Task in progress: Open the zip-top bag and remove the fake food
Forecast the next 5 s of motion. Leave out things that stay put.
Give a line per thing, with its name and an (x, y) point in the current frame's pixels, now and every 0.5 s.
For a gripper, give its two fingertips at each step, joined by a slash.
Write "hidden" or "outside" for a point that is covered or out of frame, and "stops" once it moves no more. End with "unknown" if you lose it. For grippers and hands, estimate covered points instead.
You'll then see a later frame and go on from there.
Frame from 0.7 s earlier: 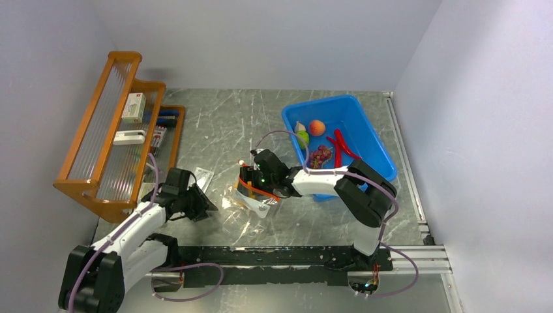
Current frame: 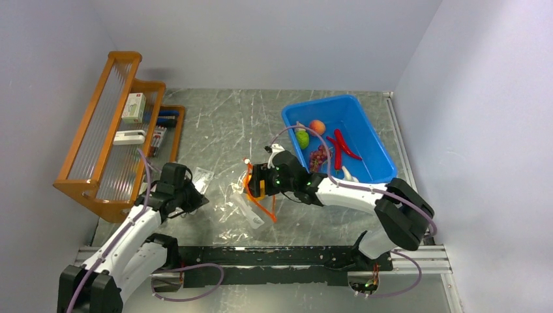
yellow toy bell pepper: (255, 187) (268, 173) (288, 162) (321, 156) (348, 156) (350, 164) (353, 162) (357, 160) stops
robot's left gripper: (208, 200)/(208, 200) (205, 190)/(205, 190) (196, 193)/(211, 184) (180, 174)/(202, 163) (174, 172)/(197, 164) (178, 172)/(201, 165) (175, 171)/(198, 163) (175, 171)/(198, 163) (165, 142)/(189, 134) (134, 132)/(163, 121) (152, 135)/(179, 125)
robot's right gripper: (246, 189)/(261, 186) (251, 186)/(266, 182) (282, 159)/(301, 158) (309, 152)/(330, 154) (337, 151)/(356, 157) (345, 159)/(364, 164) (347, 151)/(370, 157) (340, 141)/(363, 145) (344, 132)/(373, 131) (358, 128)/(387, 135) (363, 112)/(395, 116)

